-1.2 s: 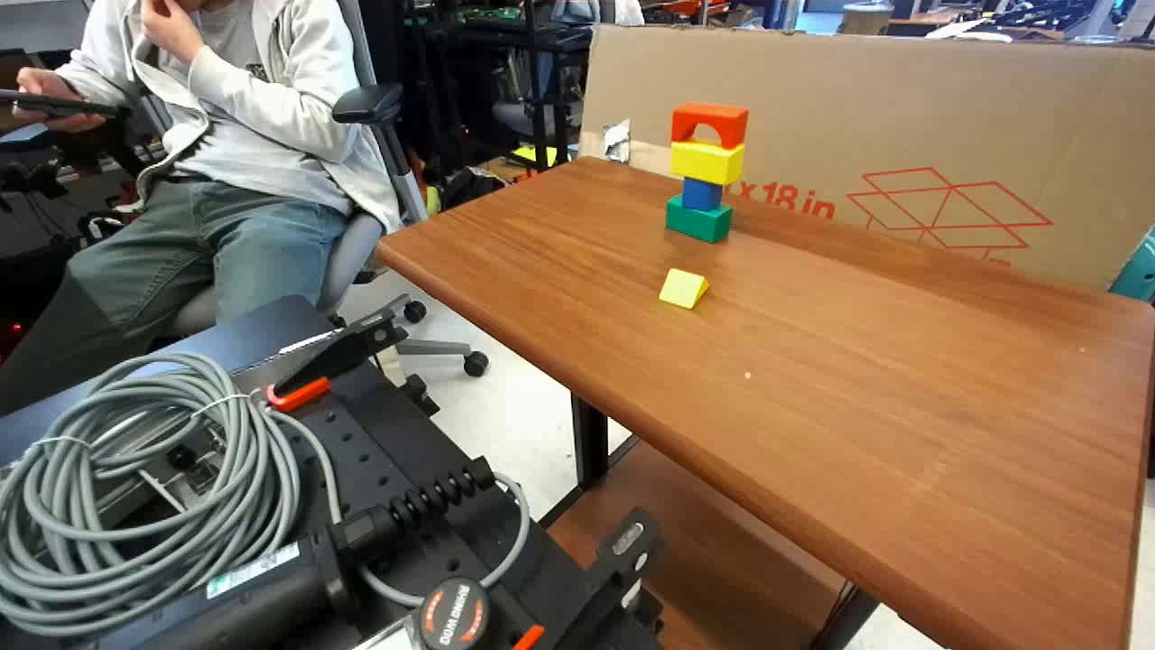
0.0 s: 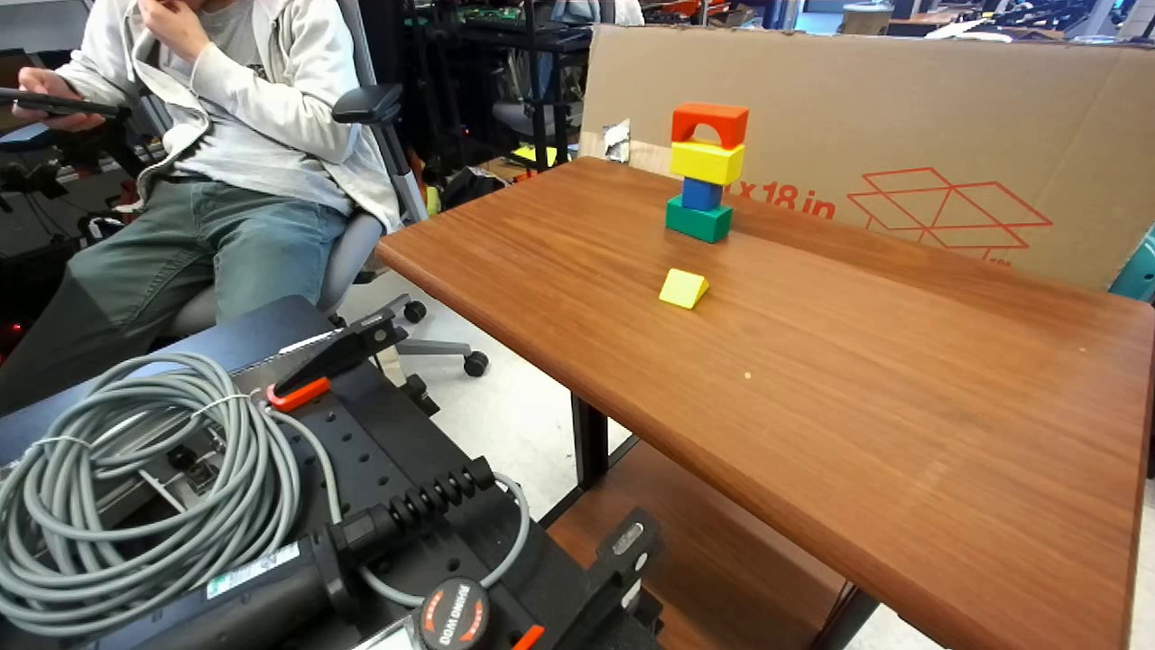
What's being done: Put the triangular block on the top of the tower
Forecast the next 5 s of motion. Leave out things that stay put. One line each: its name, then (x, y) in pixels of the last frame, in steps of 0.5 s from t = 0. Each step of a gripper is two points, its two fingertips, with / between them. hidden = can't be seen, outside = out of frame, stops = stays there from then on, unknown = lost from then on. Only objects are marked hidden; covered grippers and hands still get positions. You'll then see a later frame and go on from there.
yellow triangular block: (684, 289) (684, 289) (684, 289) (684, 289) (684, 289) (684, 289) (684, 289) (677, 283) (667, 260) (669, 182) (689, 75)
gripper: outside outside outside (603, 52)/(491, 52) (697, 192)/(583, 173) (726, 278)/(621, 253) (736, 302)/(638, 275) (712, 303)/(656, 287) (683, 278)/(652, 267) (689, 202)/(653, 190) (728, 82)/(689, 75)

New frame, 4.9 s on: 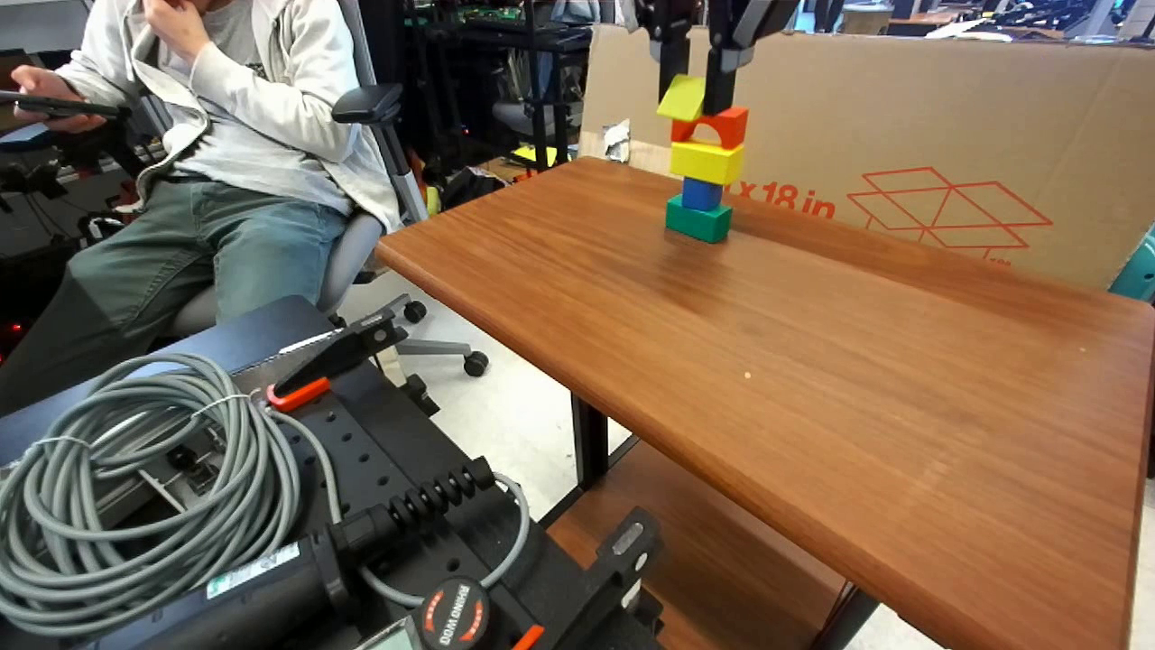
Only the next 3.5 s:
yellow triangular block: (688, 97) (694, 15) (692, 34) (697, 63) (704, 92) stops
gripper: (715, 117)/(676, 108) (730, 19)/(691, 16) (717, 41)/(682, 39) (730, 85)/(699, 82) (724, 100)/(695, 96) (728, 101)/(691, 96) (762, 64)/(677, 56) outside

